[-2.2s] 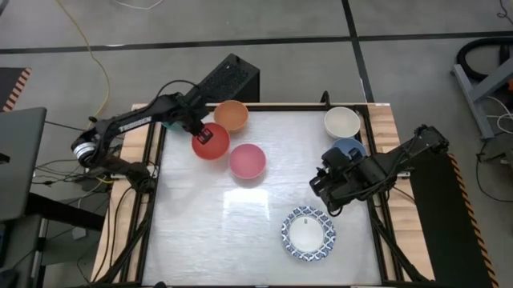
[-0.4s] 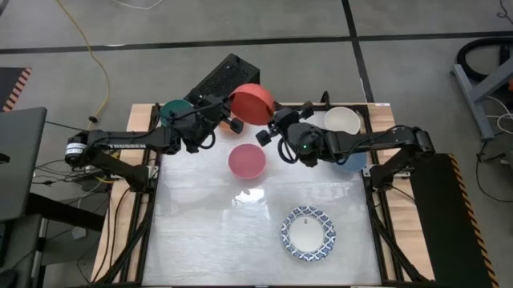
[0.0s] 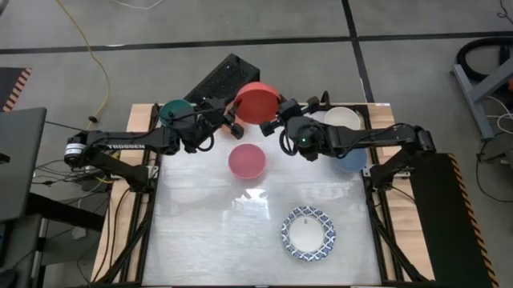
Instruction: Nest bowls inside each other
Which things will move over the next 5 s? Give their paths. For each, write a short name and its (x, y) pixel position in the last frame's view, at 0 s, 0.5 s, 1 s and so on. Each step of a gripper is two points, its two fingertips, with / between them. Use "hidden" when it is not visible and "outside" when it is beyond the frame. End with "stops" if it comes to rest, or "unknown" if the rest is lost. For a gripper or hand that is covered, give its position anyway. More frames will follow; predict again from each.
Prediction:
red bowl: (257, 102) (259, 118) (277, 143) (317, 170) (325, 193) (311, 213) (307, 223) (308, 228) (310, 231) stops
robot's left gripper: (238, 95)/(242, 98) (237, 101)/(249, 117) (221, 98)/(234, 115) (210, 108)/(220, 124) (210, 108)/(220, 124) (210, 109)/(220, 125) stops
robot's right gripper: (274, 102)/(275, 102) (276, 108)/(277, 108) (288, 130)/(288, 130) (326, 150)/(326, 150) (331, 180)/(331, 180) (310, 200)/(310, 199) (311, 209)/(311, 209) (312, 217)/(312, 217) (315, 217)/(315, 217) (315, 215)/(315, 215) (310, 223)/(314, 215)

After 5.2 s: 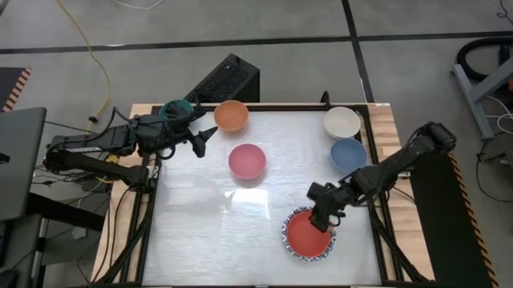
blue bowl: (348, 155) (348, 155) (348, 155) (348, 155) (348, 155) (351, 154) (318, 170) (306, 197) (310, 219) (310, 226) (309, 229)
robot's right gripper: (308, 220)/(313, 211) (334, 181)/(341, 174) (333, 166)/(341, 157) (328, 161)/(337, 153) (333, 162)/(340, 157) (335, 163)/(335, 163) (315, 177)/(315, 176) (324, 219)/(323, 219) (329, 238)/(328, 237) (327, 247)/(327, 247) (326, 250)/(324, 248)

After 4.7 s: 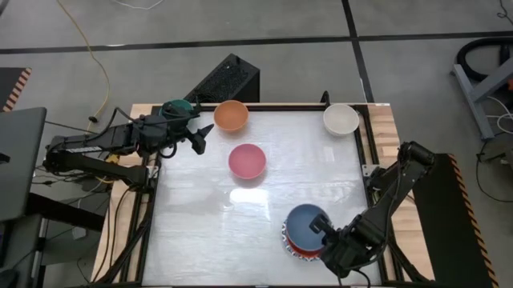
robot's left gripper: (201, 111)/(214, 124) (201, 111)/(214, 124) (201, 111)/(214, 124) (201, 111)/(214, 124) (201, 111)/(214, 124) (201, 110)/(214, 124) (201, 111)/(213, 124) (201, 111)/(214, 124) (206, 121)/(216, 133) (206, 123)/(215, 135) (204, 125)/(214, 137)
robot's right gripper: (326, 246)/(326, 246) (327, 251)/(324, 247) (325, 256)/(319, 246) (326, 256)/(323, 249) (326, 253)/(325, 251) (324, 251)/(323, 249) (322, 250)/(322, 249) (310, 234)/(310, 233) (324, 158)/(327, 155) (328, 126)/(337, 117) (323, 132)/(331, 125)

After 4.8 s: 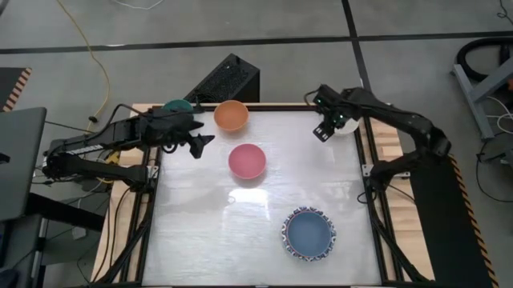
white bowl: (341, 120) (341, 120) (341, 120) (336, 134) (323, 166) (312, 196) (311, 214) (310, 221) (311, 228) (310, 234) (309, 236)
robot's right gripper: (324, 130)/(332, 123) (323, 133)/(331, 126) (327, 136)/(330, 134) (321, 129)/(321, 129) (305, 161)/(305, 160) (320, 222)/(320, 221) (319, 239)/(319, 239) (321, 250)/(321, 250) (322, 254)/(322, 253) (321, 258)/(319, 251) (316, 261)/(313, 248)

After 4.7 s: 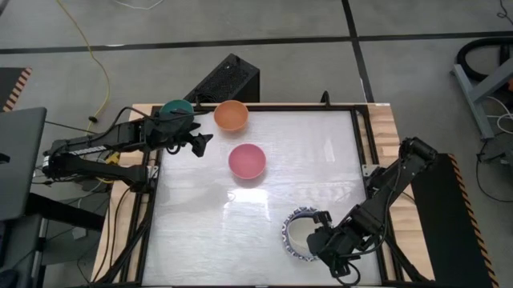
robot's right gripper: (319, 258)/(316, 247) (316, 261)/(313, 247) (316, 252)/(314, 239) (314, 247)/(314, 243) (313, 250)/(313, 249) (311, 251)/(311, 250) (307, 233)/(307, 233) (303, 247)/(303, 246) (305, 254)/(305, 253) (304, 246)/(304, 246) (311, 258)/(311, 257)

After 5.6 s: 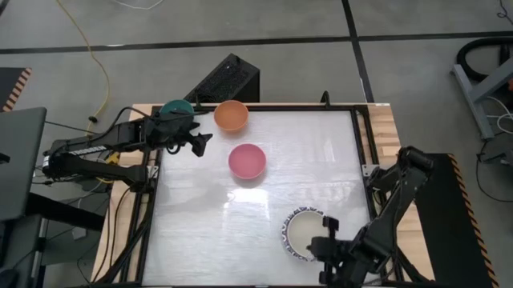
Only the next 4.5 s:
pink bowl: (247, 161) (247, 161) (247, 161) (247, 161) (248, 161) (270, 178) (293, 198) (312, 228) stops
robot's right gripper: (308, 250)/(308, 249) (294, 194)/(294, 193) (261, 163)/(268, 156) (257, 160)/(266, 153) (262, 159)/(267, 157) (265, 156)/(265, 156) (311, 186)/(311, 186) (327, 216)/(327, 215) stops

